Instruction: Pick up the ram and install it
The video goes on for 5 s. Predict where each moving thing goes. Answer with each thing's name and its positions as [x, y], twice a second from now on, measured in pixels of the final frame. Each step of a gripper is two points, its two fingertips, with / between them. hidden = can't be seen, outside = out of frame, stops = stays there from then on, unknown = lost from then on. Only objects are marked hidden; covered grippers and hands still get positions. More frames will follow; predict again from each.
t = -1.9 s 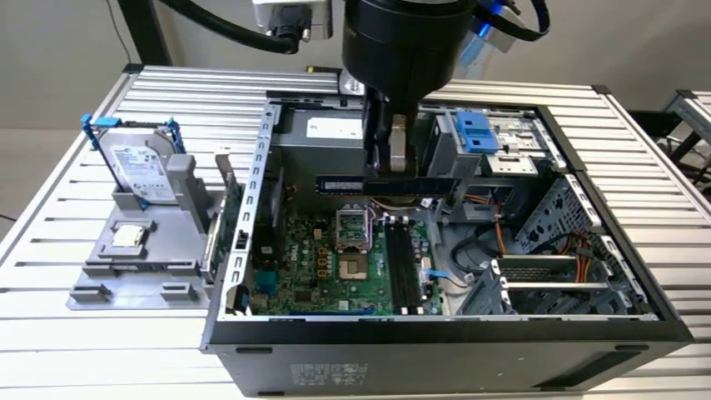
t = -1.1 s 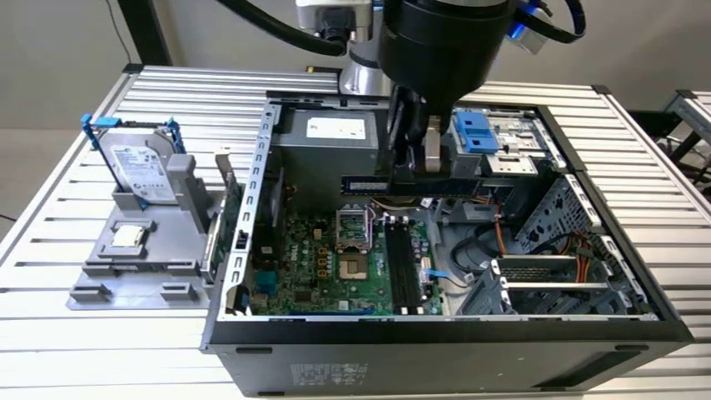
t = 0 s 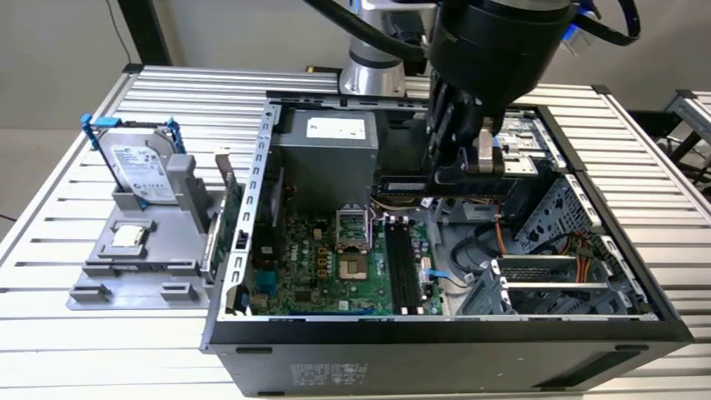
RAM stick: [449, 186] [464, 186] [480, 186] [489, 185] [491, 184] [493, 184] [492, 181] [489, 177] [487, 172] [484, 166] [481, 158]
gripper: [433, 187]/[433, 187] [451, 187]/[451, 187] [464, 187]/[464, 187] [475, 187]/[475, 187] [477, 187]/[477, 187] [476, 185]/[476, 185] [474, 181]/[474, 181] [473, 177]/[473, 177] [471, 172]/[471, 172] [469, 167]/[469, 167] [466, 159]/[466, 159]

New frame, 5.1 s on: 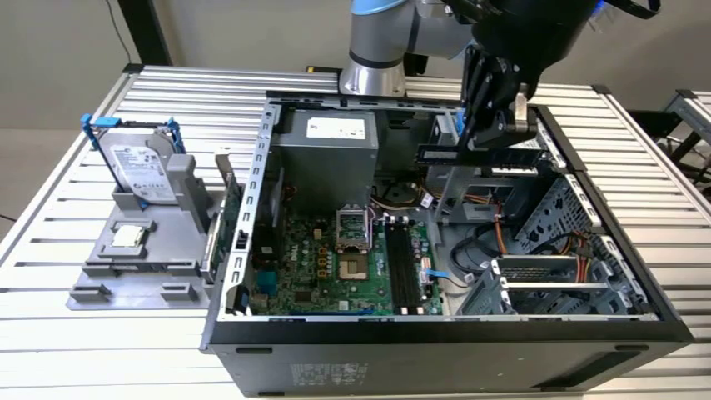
RAM stick: [480, 157] [477, 152] [474, 147] stops

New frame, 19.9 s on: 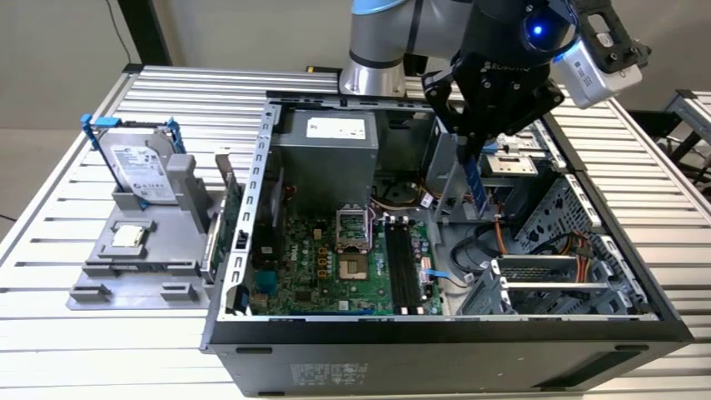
RAM stick: [470, 171] [469, 171] [465, 171] [461, 170] [458, 168] [457, 170] [456, 172] [456, 174] [456, 176] [455, 179] [455, 182]
gripper: [466, 158]/[466, 158] [465, 159]/[465, 159] [462, 160]/[462, 160] [456, 158]/[456, 158] [454, 155]/[454, 155] [453, 154]/[453, 154] [454, 158]/[454, 158] [454, 160]/[454, 160] [454, 160]/[454, 160] [453, 163]/[453, 163] [453, 166]/[453, 166]

